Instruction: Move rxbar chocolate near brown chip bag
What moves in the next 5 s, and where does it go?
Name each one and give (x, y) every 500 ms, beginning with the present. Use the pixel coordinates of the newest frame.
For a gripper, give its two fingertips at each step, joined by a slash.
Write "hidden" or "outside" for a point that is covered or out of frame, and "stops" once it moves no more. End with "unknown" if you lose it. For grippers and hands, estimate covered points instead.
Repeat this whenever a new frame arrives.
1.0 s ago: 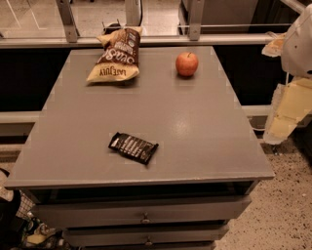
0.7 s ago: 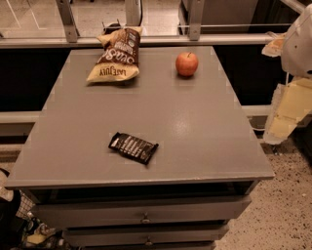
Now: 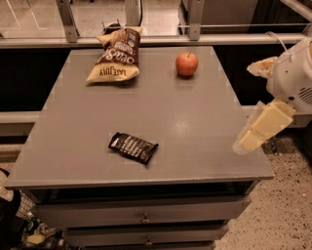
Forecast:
robot gripper with yellow fingers: (237, 149)/(248, 69) (204, 152)/(224, 77) (186, 152)/(208, 80) (169, 168)/(191, 99) (156, 175)/(179, 110) (147, 174)/(171, 110) (138, 174)/(163, 113) (130, 175)/(157, 118) (125, 167)/(144, 128) (126, 161)/(138, 135) (126, 157)/(135, 137)

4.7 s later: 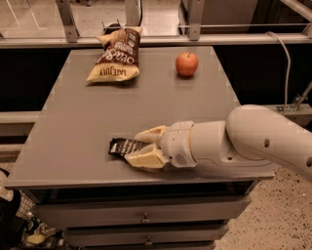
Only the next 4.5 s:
black rxbar chocolate bar: (133, 150) (133, 150) (134, 130) (137, 102) (139, 73) (140, 56) (143, 54) (147, 59) (148, 64) (149, 68)
robot gripper with yellow fingers: (126, 157)/(135, 138) (126, 157)/(135, 137) (127, 137)/(137, 119) (130, 108)/(141, 91) (132, 78)/(145, 63) (133, 59)/(143, 48) (136, 55)/(145, 46) (138, 59)/(147, 51) (141, 64)/(149, 56) (142, 68)/(150, 60)

